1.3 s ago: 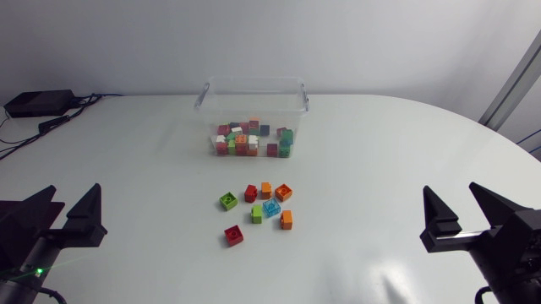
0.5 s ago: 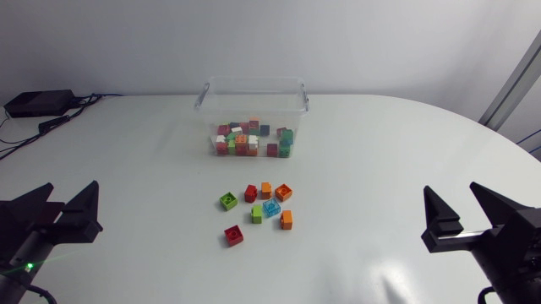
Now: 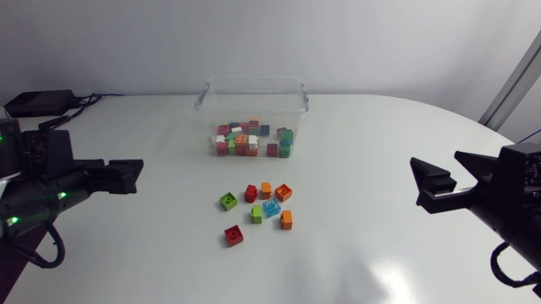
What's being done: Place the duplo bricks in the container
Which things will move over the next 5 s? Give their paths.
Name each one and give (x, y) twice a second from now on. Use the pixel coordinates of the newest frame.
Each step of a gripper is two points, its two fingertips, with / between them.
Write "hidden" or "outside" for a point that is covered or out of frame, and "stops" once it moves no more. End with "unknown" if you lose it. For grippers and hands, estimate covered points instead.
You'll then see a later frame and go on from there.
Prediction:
lime green duplo brick: (228, 201) hidden hidden hidden (230, 202) (222, 172) (221, 136) (222, 131) (223, 134) stops
orange duplo brick: (287, 220) (287, 220) (287, 220) (287, 220) (287, 220) (287, 220) (287, 218) (285, 183) (283, 139) (279, 98) (272, 85)
robot's left gripper: (107, 166)/(147, 167) (156, 169)/(190, 179) (205, 189)/(225, 209) (219, 195)/(232, 211) (229, 204)/(234, 214) (219, 174)/(224, 185) (215, 133)/(221, 143) (224, 90)/(232, 97) (216, 82)/(230, 86) (202, 103)/(225, 125) (213, 175)/(225, 210)
robot's right gripper: (405, 164)/(450, 158) (375, 168)/(415, 156) (344, 202)/(369, 177) (318, 220)/(335, 189) (299, 240)/(303, 202) (291, 242)/(291, 210) (288, 228)/(287, 214) (304, 209)/(303, 198) (295, 168)/(297, 156) (276, 103)/(283, 95) (271, 91)/(278, 85)

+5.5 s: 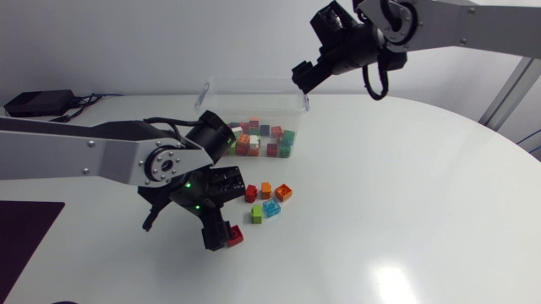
red duplo brick: (233, 236) hidden (232, 232) (222, 161) (219, 109) (226, 85) hidden (238, 139) stops
orange duplo brick: (283, 193) (283, 193) (283, 193) (283, 193) (286, 190) (292, 183) (304, 148) (295, 114) hidden (270, 139) (268, 139)
robot's left gripper: (219, 204)/(228, 239) (227, 222)/(235, 250) (223, 233)/(227, 246) (213, 161)/(220, 173) (206, 103)/(217, 111) (219, 94)/(230, 99) (224, 82)/(235, 86) (212, 88)/(238, 100) (192, 157)/(209, 187) (202, 173)/(215, 207) (226, 180)/(230, 215)
robot's right gripper: (290, 86)/(317, 68) (299, 153)/(325, 131) (288, 194)/(312, 175) (280, 196)/(302, 179) (276, 203)/(292, 190) (290, 192)/(298, 186) (299, 159)/(309, 153) (291, 123)/(301, 118) (268, 88)/(279, 83) (256, 81)/(271, 75) (273, 83)/(304, 65)

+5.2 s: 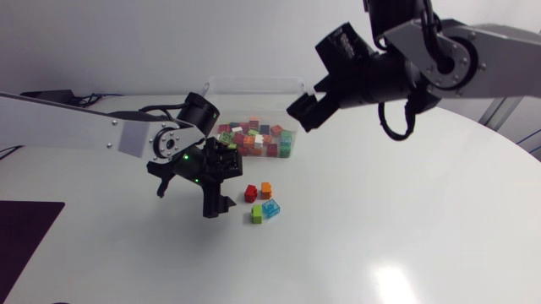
red duplo brick: (251, 193) (251, 193) (240, 174) (229, 154) (217, 134) (210, 82) (221, 80) (235, 102) (244, 126) (246, 131) (246, 131)
translucent blue duplo brick: (271, 208) (271, 208) (271, 208) (271, 208) (271, 208) (271, 209) hidden (304, 155) (296, 111) hidden hidden
robot's left gripper: (234, 176)/(234, 210) (248, 175)/(242, 207) (255, 188)/(249, 210) (247, 187)/(245, 198) (223, 137)/(225, 149) (210, 77)/(218, 87) (215, 73)/(225, 79) (233, 68)/(248, 76) (213, 81)/(236, 102) (202, 140)/(216, 176) (223, 186)/(230, 225)
robot's right gripper: (285, 116)/(314, 93) (292, 181)/(316, 154) (283, 195)/(304, 170) (273, 202)/(295, 182) (267, 218)/(289, 199) (267, 219)/(282, 206) (274, 211)/(283, 204) (292, 167)/(302, 162) (287, 120)/(298, 116) (269, 96)/(279, 92) (253, 84)/(270, 77)

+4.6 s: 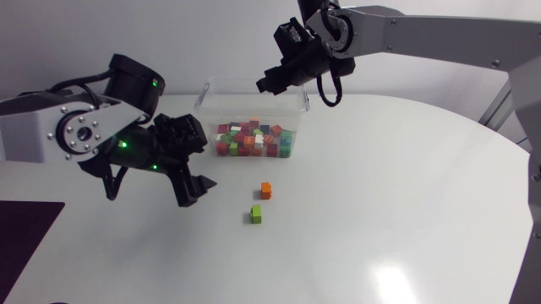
lime green duplo brick: (256, 214) (256, 214) (256, 214) (254, 214) (242, 195) (218, 149) (194, 102) (207, 93) (222, 83) (236, 91) (238, 104)
orange duplo brick: (266, 190) (266, 190) (266, 190) (266, 190) (266, 190) (266, 190) (266, 190) (268, 189) (278, 180) (290, 156) (279, 125)
robot's left gripper: (203, 153)/(215, 190) (225, 191)/(230, 229) (244, 200)/(247, 235) (257, 200)/(259, 226) (243, 196)/(244, 209) (209, 160)/(212, 173) (196, 102)/(203, 112) (206, 94)/(213, 103) (222, 77)/(230, 83) (229, 79)/(249, 90) (207, 72)/(234, 87)
robot's right gripper: (266, 92)/(276, 88) (251, 83)/(273, 74) (290, 107)/(317, 90) (303, 162)/(327, 140) (301, 199)/(315, 173) (272, 209)/(277, 180) (266, 205)/(267, 181) (266, 204)/(265, 192) (277, 186)/(277, 176) (292, 170)/(292, 159) (281, 110)/(287, 101)

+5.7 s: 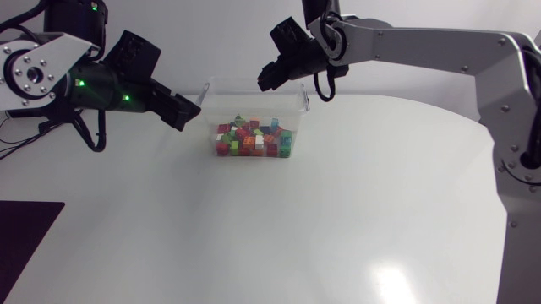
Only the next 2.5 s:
orange duplo brick: (264, 83) (271, 126) (273, 135) stops
robot's left gripper: (172, 96)/(202, 116) (129, 97)/(166, 119) (81, 110)/(127, 132) (48, 138)/(102, 157) (55, 167)/(106, 177) (70, 188)/(117, 192)
robot's right gripper: (260, 82)/(268, 76) (259, 86)/(283, 70) (337, 73)/(379, 51) (423, 112)/(484, 93) (435, 162)/(493, 152) (421, 190)/(470, 188)

